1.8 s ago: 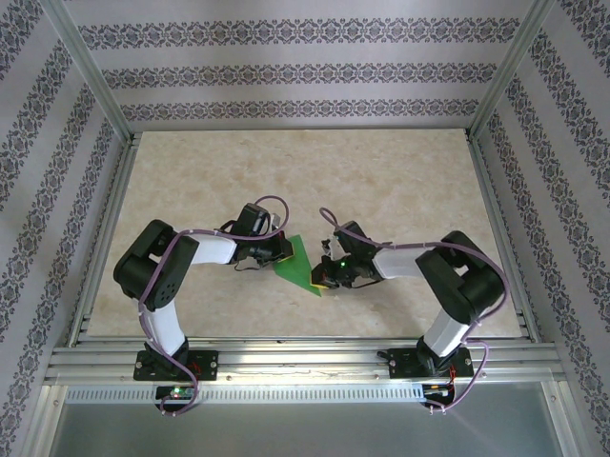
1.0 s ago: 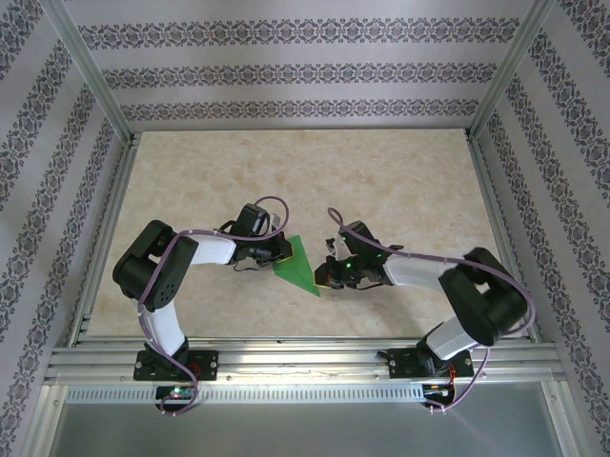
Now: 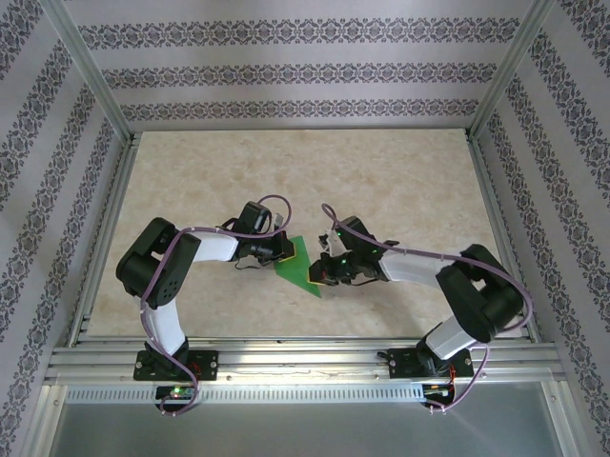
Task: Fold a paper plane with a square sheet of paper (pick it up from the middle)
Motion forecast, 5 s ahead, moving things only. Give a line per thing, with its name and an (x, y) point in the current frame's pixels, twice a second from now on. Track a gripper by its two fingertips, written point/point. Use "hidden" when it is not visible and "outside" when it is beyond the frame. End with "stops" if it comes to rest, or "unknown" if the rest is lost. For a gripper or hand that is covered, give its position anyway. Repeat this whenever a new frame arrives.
robot's left gripper: (294, 254)/(294, 254) (295, 254)/(296, 254) (304, 252)/(304, 252) (302, 268)/(303, 267) (290, 253)/(292, 252) (277, 237)/(278, 236) (285, 220)/(286, 220) (292, 256)/(292, 256) (293, 248)/(293, 248) stops

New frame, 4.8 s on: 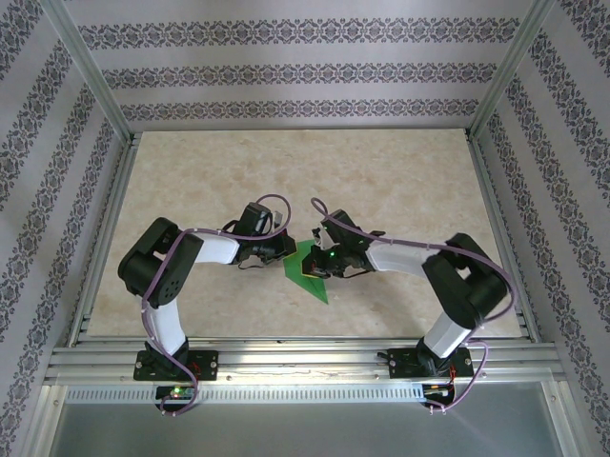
robot's left gripper: (296, 250)/(296, 250) (293, 251)/(293, 251) (290, 249)/(291, 249) (290, 250)/(293, 248) (306, 258)/(309, 257) (300, 258)/(303, 257) stops
robot's right gripper: (303, 272)/(303, 272) (315, 293)/(316, 294) (327, 295)/(329, 296) (326, 292)/(330, 293) (329, 291)/(333, 293) (326, 295)/(331, 298) (327, 298)/(332, 302) (328, 301)/(332, 303) (323, 297)/(327, 300) (317, 286)/(322, 289) (313, 281)/(314, 282)

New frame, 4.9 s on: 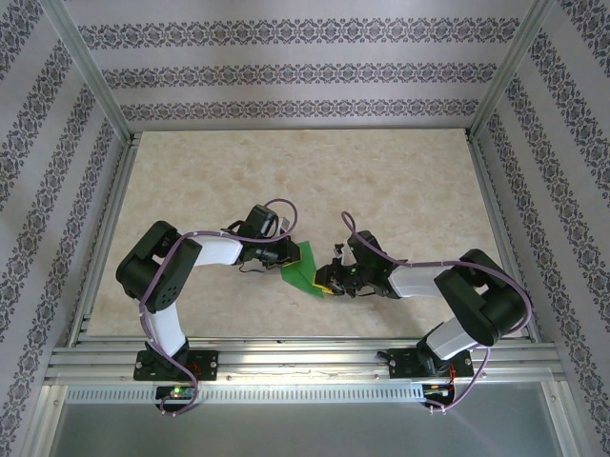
green folded paper: (302, 268) (309, 244) (323, 214) (323, 219) (310, 250) (310, 252) (311, 255) (311, 255) (312, 256) stops
robot's left gripper: (298, 259)/(300, 258) (297, 228)/(308, 225) (249, 220)/(277, 216) (215, 229)/(243, 222) (193, 229)/(224, 218) (229, 232)/(249, 227) (264, 236)/(271, 233) (273, 237)/(275, 236) (285, 243)/(286, 242) (305, 245)/(306, 245) (306, 250)/(306, 250)
robot's right gripper: (313, 282)/(315, 285) (320, 272)/(320, 272) (340, 245)/(340, 244) (352, 242)/(352, 242) (319, 273)/(323, 269) (333, 255)/(341, 253) (344, 256)/(345, 256) (320, 270)/(321, 270) (315, 276)/(316, 277) (314, 278)/(315, 278) (317, 269)/(323, 273)

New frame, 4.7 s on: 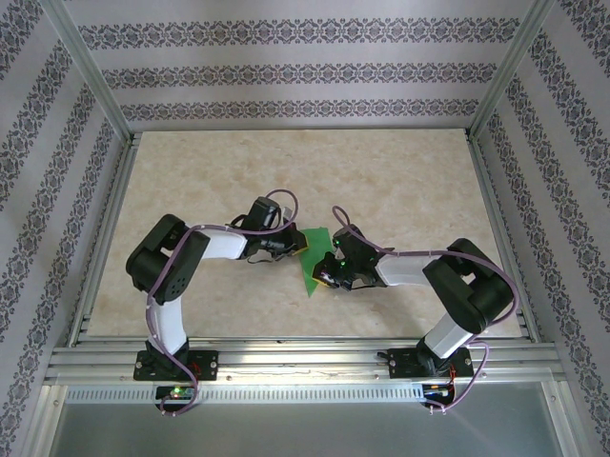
robot's right gripper: (314, 277)/(315, 278) (331, 257)/(337, 262) (333, 258)/(340, 263) (330, 256)/(336, 261) (335, 253)/(342, 259) (335, 255)/(340, 259) (332, 257)/(337, 261) (334, 255)/(340, 260) (327, 254)/(332, 259) (320, 244)/(323, 247) (324, 245)/(325, 246)

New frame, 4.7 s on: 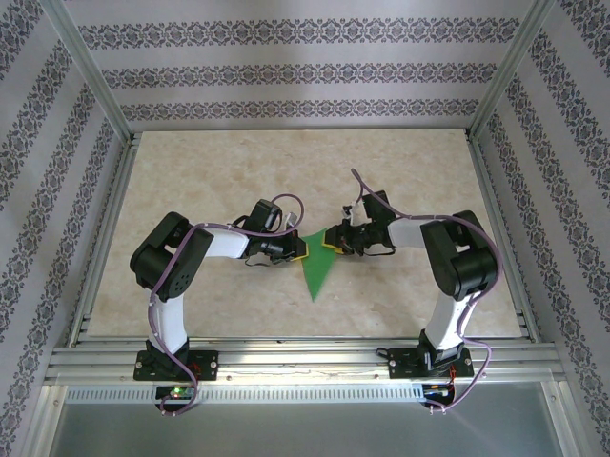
robot's left gripper: (307, 254)/(307, 254) (305, 254)/(307, 254) (295, 249)/(301, 250) (302, 273)/(313, 281) (300, 267)/(309, 275) stops

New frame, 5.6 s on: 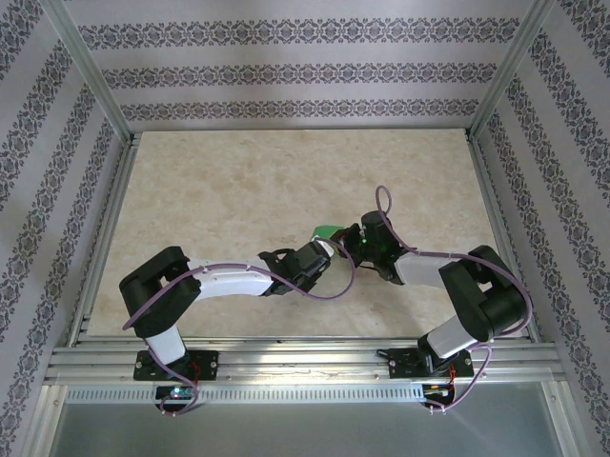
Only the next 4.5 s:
robot's left gripper: (306, 267)/(308, 269) (305, 268)/(308, 270) (308, 270)/(308, 270) (313, 274)/(313, 274) (318, 276)/(318, 276) (324, 276)/(324, 276) stops
robot's right gripper: (330, 239)/(330, 239) (330, 239)/(330, 239) (335, 235)/(340, 244) (375, 238)/(388, 248) (366, 238)/(378, 247) (341, 253)/(346, 257) (329, 254)/(330, 255) stops

